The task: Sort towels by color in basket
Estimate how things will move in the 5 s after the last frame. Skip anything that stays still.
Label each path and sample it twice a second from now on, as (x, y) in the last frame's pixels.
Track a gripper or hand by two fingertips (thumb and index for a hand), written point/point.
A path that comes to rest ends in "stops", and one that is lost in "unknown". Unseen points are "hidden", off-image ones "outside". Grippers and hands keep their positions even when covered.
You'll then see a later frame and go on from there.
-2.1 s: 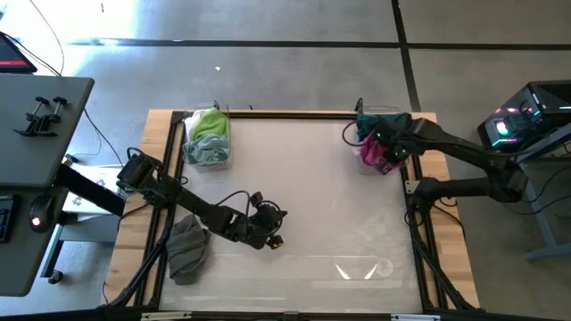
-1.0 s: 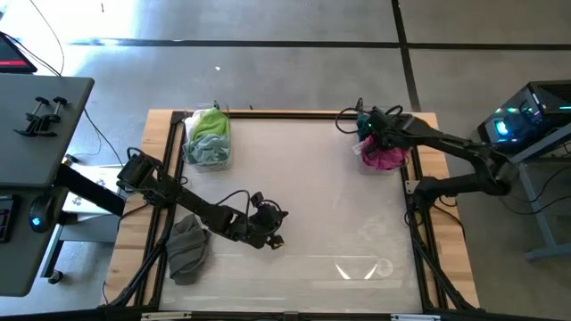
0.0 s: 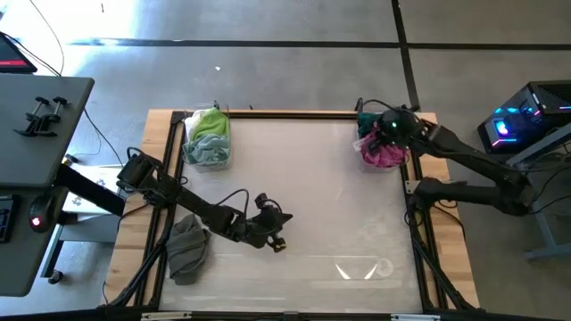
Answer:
grey towel: (187, 249) (187, 249) (187, 249) (187, 249) (187, 249) (187, 249) (188, 249) (199, 247) (255, 234) (286, 218) (287, 222)
robot's left gripper: (292, 216)/(292, 216) (298, 220)/(298, 220) (298, 220)/(298, 220) (284, 217)/(284, 217) (229, 228)/(229, 228) (198, 235)/(206, 241) (180, 244)/(197, 252) (196, 250)/(207, 258) (257, 239)/(259, 240) (279, 217)/(282, 223) (283, 215)/(286, 223)
robot's right gripper: (375, 131)/(375, 131) (378, 140)/(378, 140) (377, 135)/(377, 135) (348, 152)/(348, 152) (330, 193)/(330, 193) (326, 203)/(326, 203) (326, 203)/(326, 203) (326, 202)/(326, 201) (325, 200)/(325, 200) (324, 206)/(324, 202) (296, 223)/(295, 209)

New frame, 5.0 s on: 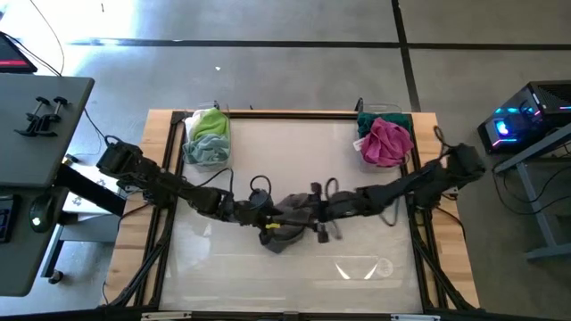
grey towel: (287, 222) (286, 223) (285, 224) (293, 224) (313, 222) (335, 224) (358, 233) (345, 183) (378, 128) (378, 132) (378, 136)
robot's left gripper: (283, 215)/(286, 223) (272, 215)/(276, 221) (275, 217)/(278, 223) (270, 208)/(274, 215) (267, 208)/(271, 215) (270, 206)/(274, 212) (280, 204)/(284, 210) (282, 201)/(286, 207) stops
robot's right gripper: (296, 223)/(295, 209) (283, 220)/(281, 207) (285, 224)/(283, 214) (288, 222)/(288, 219) (307, 219)/(307, 217) (337, 216)/(338, 214) (353, 228)/(353, 225) (349, 178)/(350, 175) (391, 121)/(393, 120) (395, 132)/(397, 131) (386, 137)/(389, 136)

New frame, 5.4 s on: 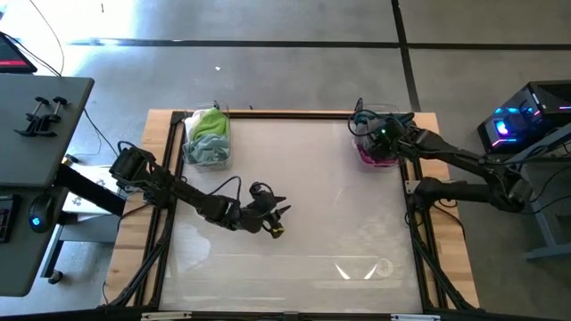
robot's left gripper: (286, 199)/(290, 205) (301, 180)/(305, 187) (335, 154)/(338, 161) (347, 148)/(349, 155) (348, 165)/(350, 172) (349, 167)/(351, 174) (348, 165)/(350, 172) (344, 161)/(346, 169) (329, 156)/(331, 164) (274, 143)/(276, 151) (235, 145)/(236, 152)
robot's right gripper: (378, 141)/(388, 135) (381, 127)/(392, 121) (392, 144)/(399, 141) (381, 135)/(381, 135) (370, 143)/(370, 143) (370, 138)/(373, 137) (384, 132)/(391, 129) (375, 140)/(376, 140) (374, 139)/(379, 137) (392, 127)/(400, 123) (408, 156)/(409, 151)

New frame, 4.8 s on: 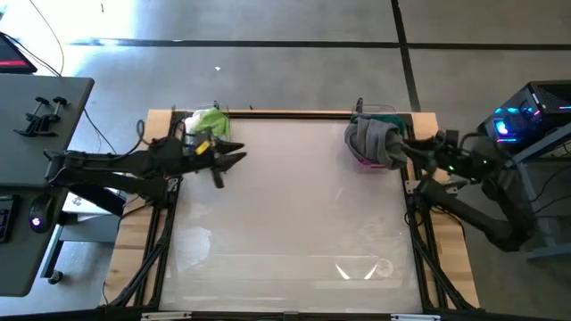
robot's left gripper: (247, 145)/(249, 153) (225, 142)/(227, 149) (227, 145)/(229, 151) (226, 144)/(229, 150) (230, 146)/(232, 152) (232, 170)/(232, 176) (231, 182)/(231, 182) (226, 185)/(226, 185) stops
robot's right gripper: (399, 146)/(402, 140) (395, 159)/(394, 159) (375, 172)/(375, 172) (368, 187)/(368, 187) (361, 191)/(361, 191) stops

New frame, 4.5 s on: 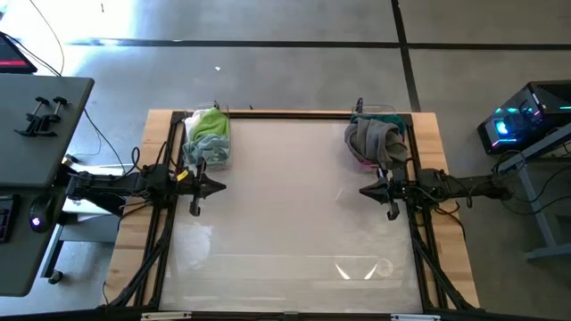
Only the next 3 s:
human hand: outside (1, 277)/(16, 271) outside outside (20, 214)/(33, 200) stops

